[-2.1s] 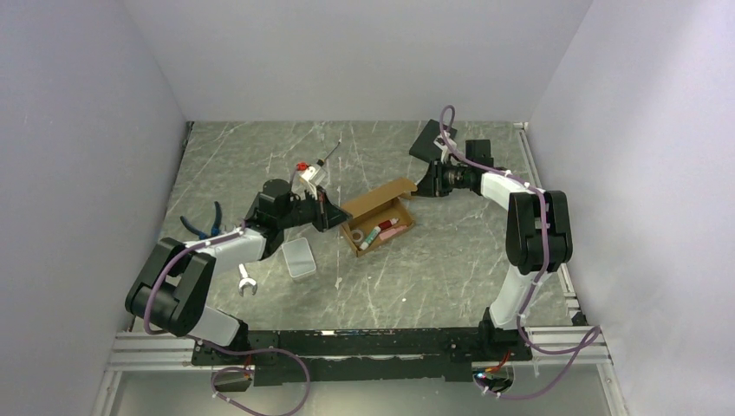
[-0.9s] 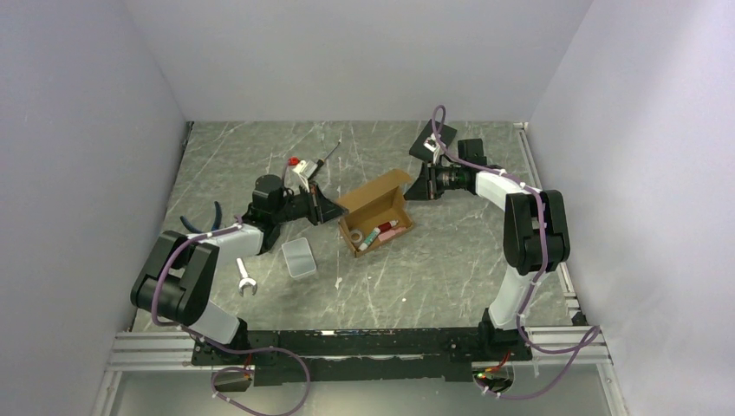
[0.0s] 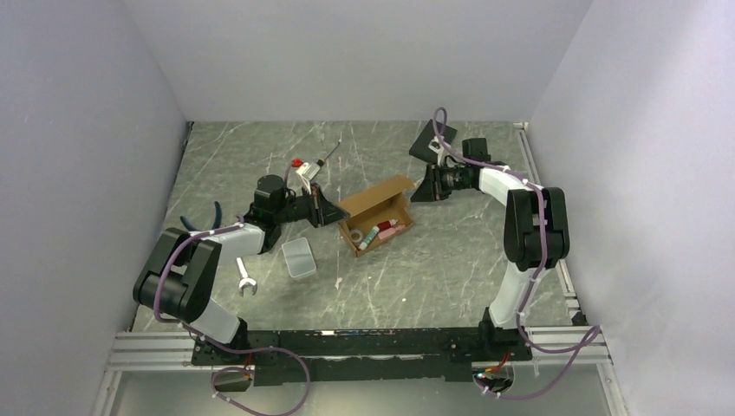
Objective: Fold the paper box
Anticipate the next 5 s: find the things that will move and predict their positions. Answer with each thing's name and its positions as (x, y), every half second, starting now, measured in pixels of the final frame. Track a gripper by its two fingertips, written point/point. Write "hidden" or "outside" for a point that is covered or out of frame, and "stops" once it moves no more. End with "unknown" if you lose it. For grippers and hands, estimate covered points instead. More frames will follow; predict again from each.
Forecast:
brown cardboard box: (377, 215) (377, 221) (378, 225) stops
robot's left gripper: (349, 215)/(349, 215) (348, 224)/(348, 224) (350, 235)/(354, 237) (351, 239)/(360, 242) (339, 230)/(353, 234) (344, 233)/(351, 232) (358, 239)/(359, 239) (353, 226)/(357, 226) (354, 241)/(355, 241) (352, 230)/(357, 229) (336, 245)/(346, 242)
robot's right gripper: (411, 199)/(414, 198) (423, 183)/(431, 179) (415, 190)/(422, 180) (390, 211)/(391, 209) (389, 222)/(390, 222) stops

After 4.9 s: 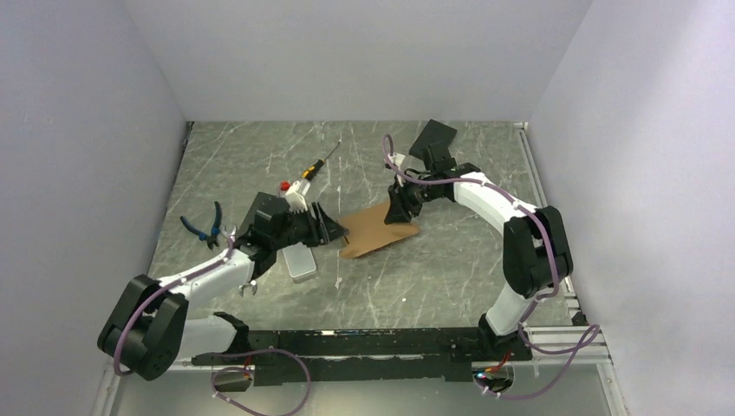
robot's left gripper: (338, 233)/(348, 231) (340, 250)/(350, 243) (338, 239)/(346, 233) (347, 240)/(349, 238) (347, 238)/(349, 236) (343, 239)/(350, 234) (342, 238)/(351, 232) (340, 236)/(350, 232) (304, 229)/(323, 226) (321, 244)/(340, 240) (331, 241)/(349, 234)
robot's right gripper: (385, 222)/(389, 215) (386, 226)/(389, 223) (386, 226)/(389, 222) (386, 226)/(389, 222) (385, 222)/(391, 211) (404, 207)/(418, 199) (406, 215)/(423, 213) (402, 221)/(415, 222) (409, 223)/(420, 224) (407, 225)/(417, 226) (407, 226)/(411, 227)

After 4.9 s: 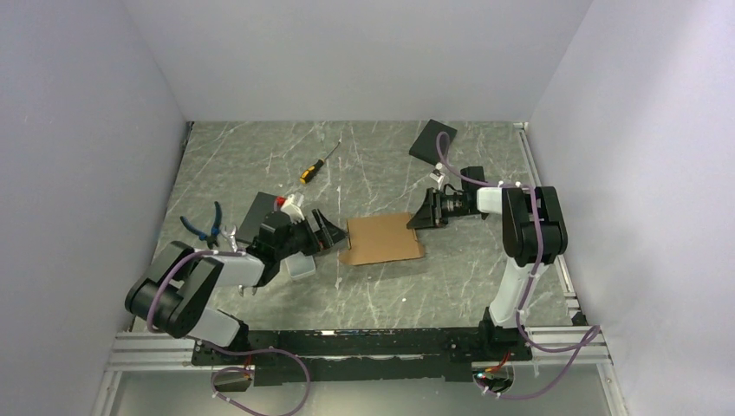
brown cardboard box: (382, 239) (383, 238) (384, 237) (383, 233) (377, 221) (370, 203) (391, 211) (391, 220) (394, 228) stops
robot's left gripper: (330, 241)/(348, 235) (340, 242)/(356, 232) (352, 243)/(361, 235) (357, 237)/(362, 231) (340, 206)/(351, 208) (350, 186)/(365, 199) (397, 209)/(399, 221) (403, 229)/(401, 236) (403, 236)/(405, 251) (389, 246)/(404, 272) (368, 244)/(386, 257)
robot's right gripper: (408, 226)/(411, 227) (410, 225)/(413, 227) (410, 225)/(413, 227) (411, 220)/(419, 225) (438, 194)/(449, 192) (442, 192)/(453, 189) (446, 191)/(457, 189) (447, 192)/(458, 190) (447, 193)/(457, 191) (447, 193)/(457, 191) (435, 201)/(447, 197)

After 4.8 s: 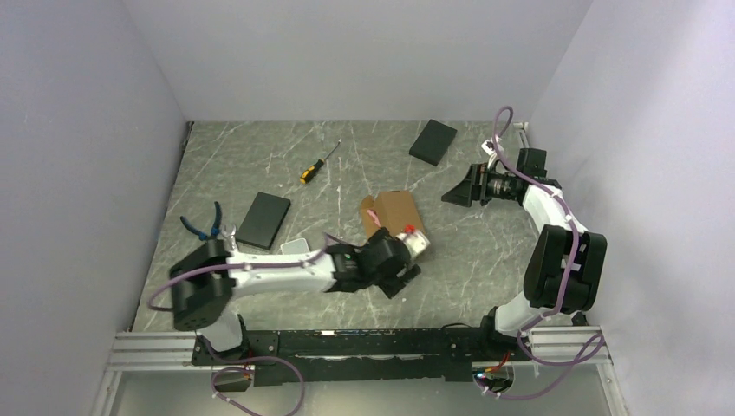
robot's left gripper: (377, 254)/(398, 278) (353, 232)/(353, 232) (360, 222)/(360, 222) (370, 218)/(370, 218) (370, 218)/(370, 218) (373, 209)/(373, 209) (381, 207)/(381, 207) (382, 211)/(382, 211) (353, 214)/(361, 213) (343, 218)/(354, 216) (355, 217)/(357, 217)
robot's right gripper: (442, 197)/(454, 194) (418, 210)/(430, 205) (406, 210)/(422, 204) (404, 215)/(421, 209) (404, 215)/(421, 210) (403, 215)/(421, 210) (403, 216)/(420, 211) (404, 216)/(420, 211) (401, 217)/(415, 210) (393, 224)/(404, 215) (392, 226)/(401, 217)

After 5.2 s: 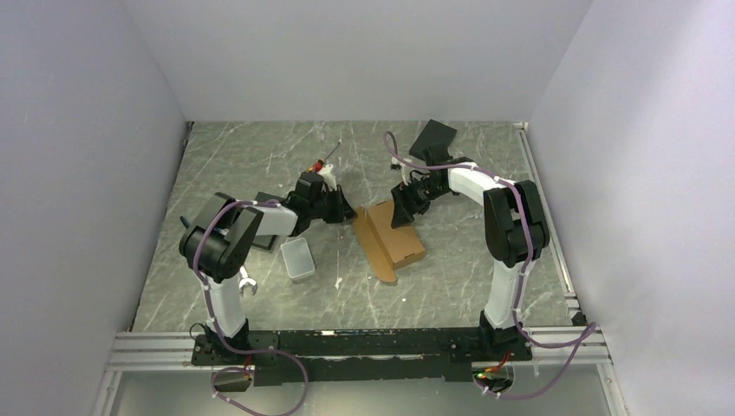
brown cardboard box: (387, 239) (390, 244) (391, 254) stops
robot's left gripper: (357, 215)/(357, 215) (362, 222)/(362, 222) (357, 242)/(357, 242) (347, 261)/(347, 261) (347, 264)/(347, 264) (349, 265)/(349, 265) (349, 262)/(349, 262) (351, 254)/(351, 254) (348, 248)/(355, 251) (345, 263)/(356, 265) (359, 273)/(364, 273)
robot's right gripper: (392, 226)/(401, 217) (392, 231)/(402, 222) (390, 241)/(398, 232) (388, 247)/(394, 238) (387, 248)/(394, 238) (387, 248)/(394, 239) (387, 248)/(394, 238) (386, 248)/(393, 238) (386, 248)/(393, 238) (385, 245)/(395, 232) (399, 230)/(409, 213)

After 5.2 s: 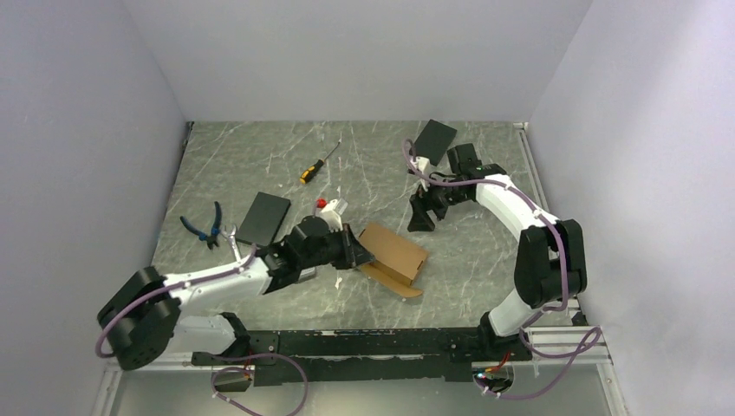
brown cardboard box: (390, 260) (392, 258) (393, 257) (395, 249) (397, 242) stops
robot's left gripper: (374, 257)/(374, 257) (374, 263)/(374, 263) (370, 253)/(370, 253) (373, 218)/(373, 218) (370, 221)/(370, 221) (357, 255)/(369, 266) (338, 253)/(359, 270) (365, 262)/(383, 289) (388, 269)/(397, 301) (394, 267)/(397, 280) (397, 271)/(399, 281)
robot's right gripper: (408, 229)/(415, 212) (409, 230)/(415, 216) (407, 231)/(413, 220) (411, 220)/(420, 202) (415, 246)/(419, 217) (425, 262)/(419, 229) (432, 263)/(427, 230) (434, 265)/(428, 233) (433, 266)/(427, 234) (431, 269)/(423, 238) (431, 269)/(423, 239)

